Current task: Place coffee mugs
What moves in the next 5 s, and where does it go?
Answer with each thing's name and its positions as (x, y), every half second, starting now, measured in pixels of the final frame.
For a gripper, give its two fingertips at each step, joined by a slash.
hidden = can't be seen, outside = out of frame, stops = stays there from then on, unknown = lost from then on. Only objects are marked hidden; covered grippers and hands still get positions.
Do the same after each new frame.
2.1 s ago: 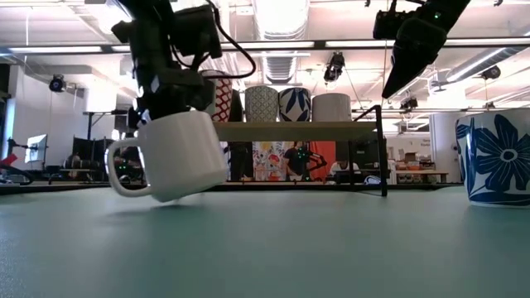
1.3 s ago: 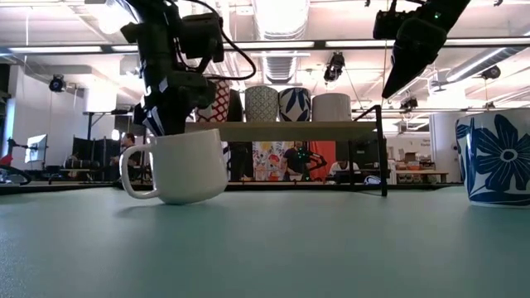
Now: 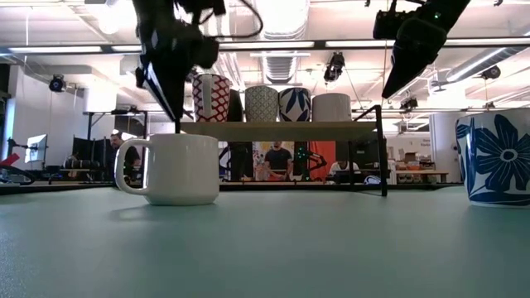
white mug: (174, 170) (179, 168) (183, 166) (188, 164) (214, 123) (237, 90) (244, 91) (251, 93) (254, 95) (252, 97) (251, 98)
robot's left gripper: (176, 123)/(178, 120) (168, 124)/(166, 123) (165, 156)/(162, 157) (184, 154)/(183, 154) (212, 90)/(212, 90) (227, 79)/(226, 79) (239, 75)/(239, 75) (243, 86)/(242, 86) (251, 89)/(250, 89) (245, 91)/(244, 91) (245, 92)/(244, 92)

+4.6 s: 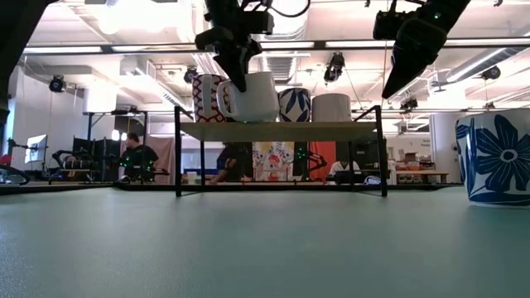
robot's left gripper: (244, 92)/(244, 92) (245, 92)/(244, 92) (250, 92)/(249, 92) (251, 91)/(250, 92) (253, 90)/(251, 92) (259, 89)/(257, 90) (262, 87)/(260, 88) (263, 85)/(261, 86) (259, 76)/(257, 78) (262, 56)/(260, 56) (253, 58)/(255, 53)

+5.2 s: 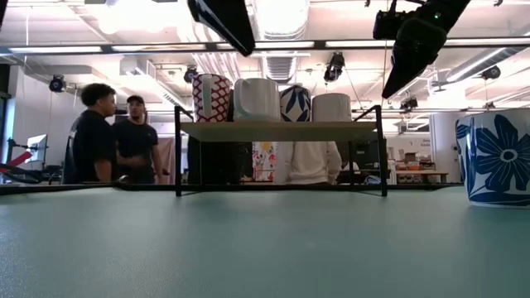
robot's left gripper: (251, 56)/(253, 52) (240, 54)/(244, 49) (227, 53)/(230, 44) (223, 58)/(227, 47) (221, 52)/(225, 41) (219, 50)/(222, 40) (212, 59)/(214, 48) (207, 64)/(207, 54) (211, 59)/(211, 47) (218, 39)/(219, 27) (216, 49)/(217, 38)
robot's right gripper: (383, 112)/(383, 112) (383, 112)/(382, 112) (355, 90)/(355, 91) (356, 91)/(358, 93) (363, 97)/(365, 100) (361, 94)/(363, 97) (407, 116)/(410, 119) (447, 127)/(451, 130) (468, 124)/(469, 129) (493, 134)/(500, 140) (511, 152)/(521, 156)

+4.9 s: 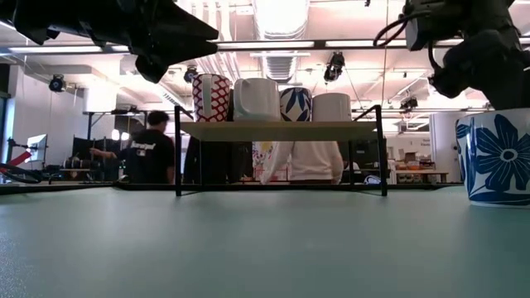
blue flower patterned mug: (503, 158) (475, 140) (447, 121) (420, 103) (408, 93) (372, 91) (344, 90) (348, 90) (351, 89) (354, 89) (356, 89)
robot's right gripper: (513, 148)/(524, 152) (500, 156)/(505, 159) (486, 158)/(486, 158) (415, 111)/(415, 111) (395, 94)/(395, 94) (369, 88)/(369, 88) (349, 88)/(349, 88) (356, 89)/(356, 89) (358, 90)/(358, 90) (361, 90)/(361, 90) (363, 90)/(363, 90)

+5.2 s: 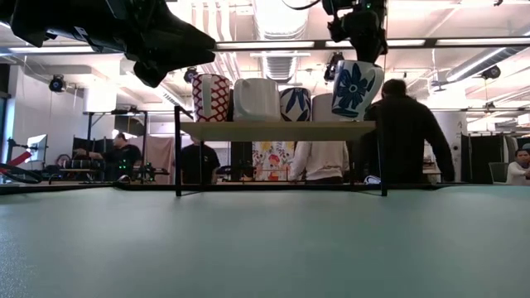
blue flower patterned mug: (357, 89) (357, 90) (356, 91) (355, 91) (353, 92) (352, 93) (350, 93) stops
robot's right gripper: (363, 91)/(363, 91) (364, 92)/(364, 92) (364, 92)/(364, 92) (363, 92)/(363, 92) (361, 93)/(362, 93) (361, 93)/(361, 93) (360, 93)/(362, 94) (359, 93)/(360, 94) (359, 88)/(361, 89) (365, 72)/(367, 74) (404, 62)/(406, 64)

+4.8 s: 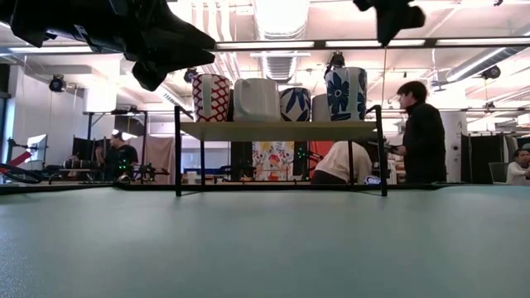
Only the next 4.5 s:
navy mug with cream base: hidden hidden hidden hidden hidden hidden (520, 124) (458, 126) (393, 153) (361, 170)
robot's left gripper: (214, 57)/(214, 46) (209, 68)/(209, 52) (210, 55)/(207, 32) outside outside outside outside outside (206, 0)/outside (206, 2)/outside
robot's right gripper: (380, 59)/(383, 61) (458, 77)/(460, 80) outside outside outside outside outside (430, 180)/(429, 180) (370, 185)/(370, 185) (356, 183)/(358, 183)

